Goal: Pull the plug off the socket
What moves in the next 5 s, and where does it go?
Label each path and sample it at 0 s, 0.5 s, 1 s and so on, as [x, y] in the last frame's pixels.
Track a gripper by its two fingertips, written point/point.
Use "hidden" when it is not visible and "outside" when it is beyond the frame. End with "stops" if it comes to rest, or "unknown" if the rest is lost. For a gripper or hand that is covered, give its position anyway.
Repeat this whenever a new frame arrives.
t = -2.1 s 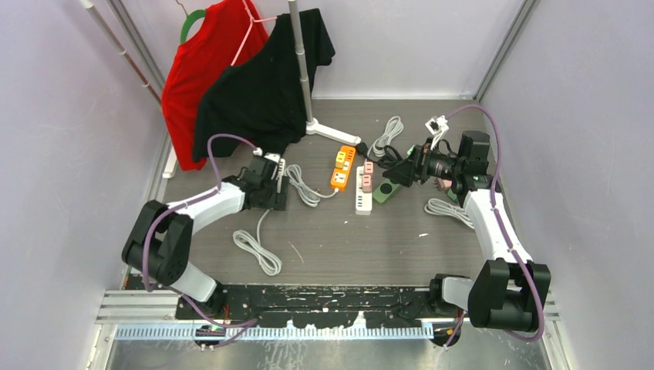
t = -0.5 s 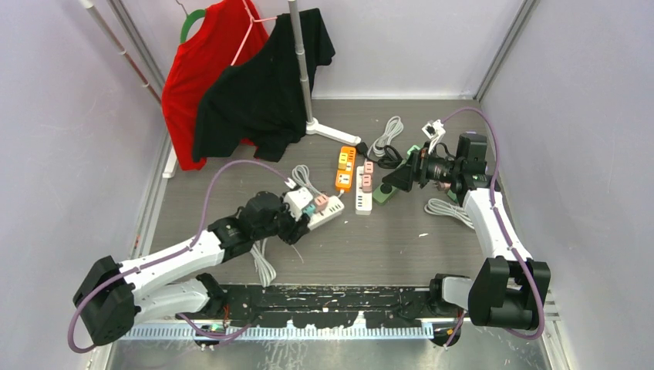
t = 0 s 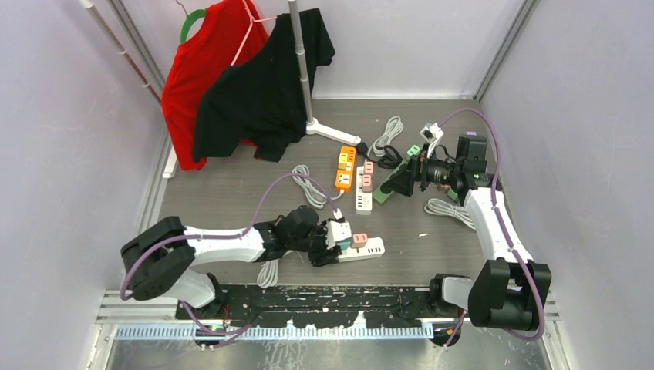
robot's left gripper: [336, 244]/[338, 259] [337, 243]/[342, 261] [327, 230]/[338, 259] [325, 235]/[335, 263] [327, 232]/[337, 259] [328, 232]/[339, 261] [336, 230]/[343, 254] [344, 245]/[346, 252] stops
robot's right gripper: [384, 184]/[396, 173] [385, 193]/[396, 178] [387, 206]/[396, 184] [376, 241]/[376, 215] [365, 249]/[362, 226] [360, 243]/[359, 234] [361, 247]/[359, 239] stops

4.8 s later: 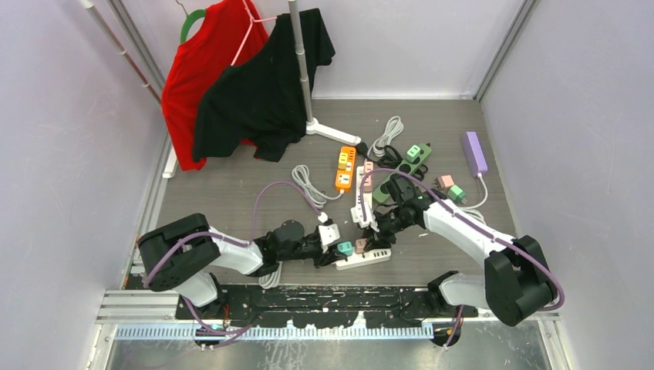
pink plug: [361, 245] [360, 241] [360, 243] [364, 230] [372, 220] [387, 202] [403, 192] hidden hidden hidden hidden
robot's left gripper: [344, 246]/[346, 253] [344, 245]/[346, 251] [344, 247]/[346, 253] [343, 246]/[345, 253] [343, 246]/[345, 253] [338, 245]/[343, 257] [331, 238]/[340, 259] [327, 233]/[337, 255] [320, 233]/[334, 259] [319, 236]/[333, 261] [323, 238]/[334, 264]
robot's right gripper: [364, 249]/[361, 240] [362, 243]/[361, 235] [362, 247]/[360, 238] [364, 236]/[364, 227] [373, 223]/[373, 215] [388, 206]/[392, 198] [403, 195]/[409, 190] [420, 191]/[428, 188] [427, 187]/[445, 183] [391, 207]/[402, 190] [363, 255]/[358, 230]

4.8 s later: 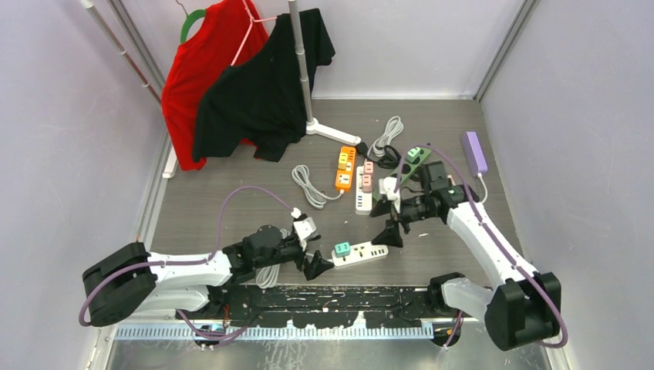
teal plug: [342, 248] [342, 249] [341, 249] [342, 249] [342, 249] [343, 248] [349, 246] [348, 243] [348, 246] [352, 244] [354, 243]
robot's left gripper: [321, 237]/[334, 263] [323, 238]/[334, 265] [326, 241]/[336, 268] [330, 244]/[338, 271] [337, 243]/[344, 267] [340, 249]/[345, 263] [345, 247]/[349, 261] stops
robot's right gripper: [371, 242]/[369, 216] [351, 255]/[347, 233] [344, 255]/[342, 244] [344, 253]/[342, 244] [344, 253]/[342, 244] [345, 253]/[343, 244] [353, 249]/[351, 239] [349, 247]/[348, 238] [353, 251]/[350, 242] [355, 245]/[353, 236] [357, 247]/[354, 239]

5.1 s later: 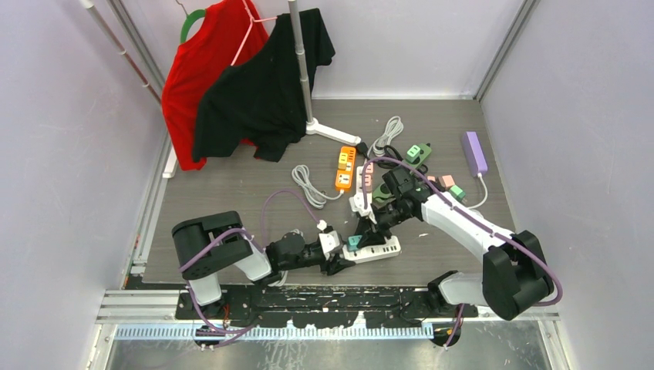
teal plug: [355, 242] [355, 242] [354, 237] [354, 239] [352, 240] [350, 238] [348, 236] [375, 200] [430, 173] [434, 189] [434, 194]
robot's left gripper: [350, 246]/[354, 260] [350, 245]/[355, 259] [350, 244]/[355, 257] [350, 244]/[355, 257] [349, 246]/[353, 259] [350, 245]/[354, 258] [347, 251]/[352, 264] [345, 250]/[350, 263] [337, 240]/[347, 263] [329, 239]/[340, 263] [327, 241]/[339, 265]
robot's right gripper: [358, 245]/[355, 236] [358, 244]/[355, 236] [356, 240]/[355, 231] [357, 241]/[355, 232] [353, 241]/[352, 233] [355, 240]/[354, 232] [350, 241]/[349, 232] [373, 202]/[377, 195] [428, 171]/[437, 171] [443, 173]/[455, 178] [417, 174]/[432, 175]

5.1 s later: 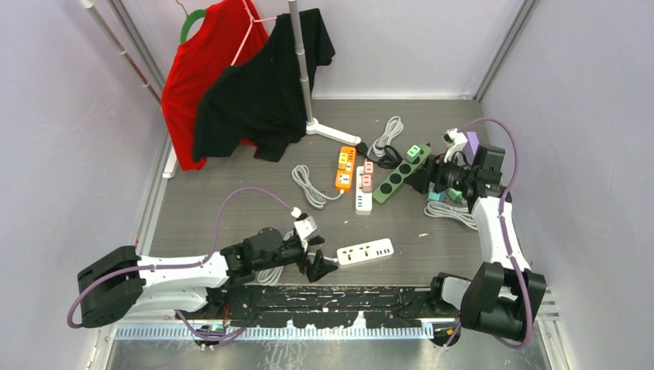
white power strip: [365, 252] [365, 252] [365, 252] [365, 252] [376, 239] [409, 190] [443, 141] [450, 144] stops
robot's left gripper: [325, 241]/[337, 265] [314, 234]/[331, 255] [292, 229]/[313, 241] [283, 230]/[305, 239] [279, 225]/[301, 236] [269, 209]/[291, 226] [266, 213]/[288, 230] [267, 213]/[288, 231] [267, 213]/[289, 232] [268, 215]/[289, 234] [284, 213]/[307, 230]
robot's right gripper: [405, 179]/[419, 174] [365, 245]/[365, 219] [354, 268]/[348, 239] [352, 266]/[348, 250] [356, 254]/[353, 238] [381, 204]/[386, 187] [429, 121]/[445, 113] [438, 134]/[453, 131] [441, 139]/[459, 136] [440, 127]/[463, 126] [414, 130]/[432, 128]

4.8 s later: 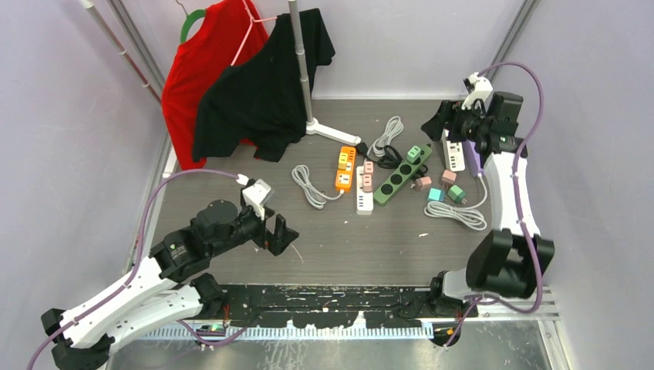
orange power strip: [345, 169] [345, 169] [345, 169] [346, 170] [343, 175] [336, 183] [329, 191] [334, 220] [358, 250] stops
yellow plug: [343, 159] [343, 159] [343, 159] hidden hidden hidden hidden [331, 210] [358, 241] stops
robot's left gripper: [277, 213]/[299, 232] [297, 210]/[322, 221] [323, 181]/[348, 188] [329, 179]/[349, 187] [332, 180]/[351, 185] [334, 184]/[351, 188] [324, 191]/[336, 196] [310, 232]/[317, 243] [334, 248]/[336, 262] [324, 227]/[337, 255] [326, 242]/[336, 270]
robot's right gripper: [423, 127]/[444, 125] [401, 168]/[417, 164] [403, 171]/[419, 167] [403, 173]/[418, 170] [403, 173]/[419, 170] [403, 173]/[419, 170] [403, 172]/[419, 169] [403, 173]/[418, 168] [395, 196]/[407, 180] [384, 230]/[388, 201] [366, 249]/[363, 225]

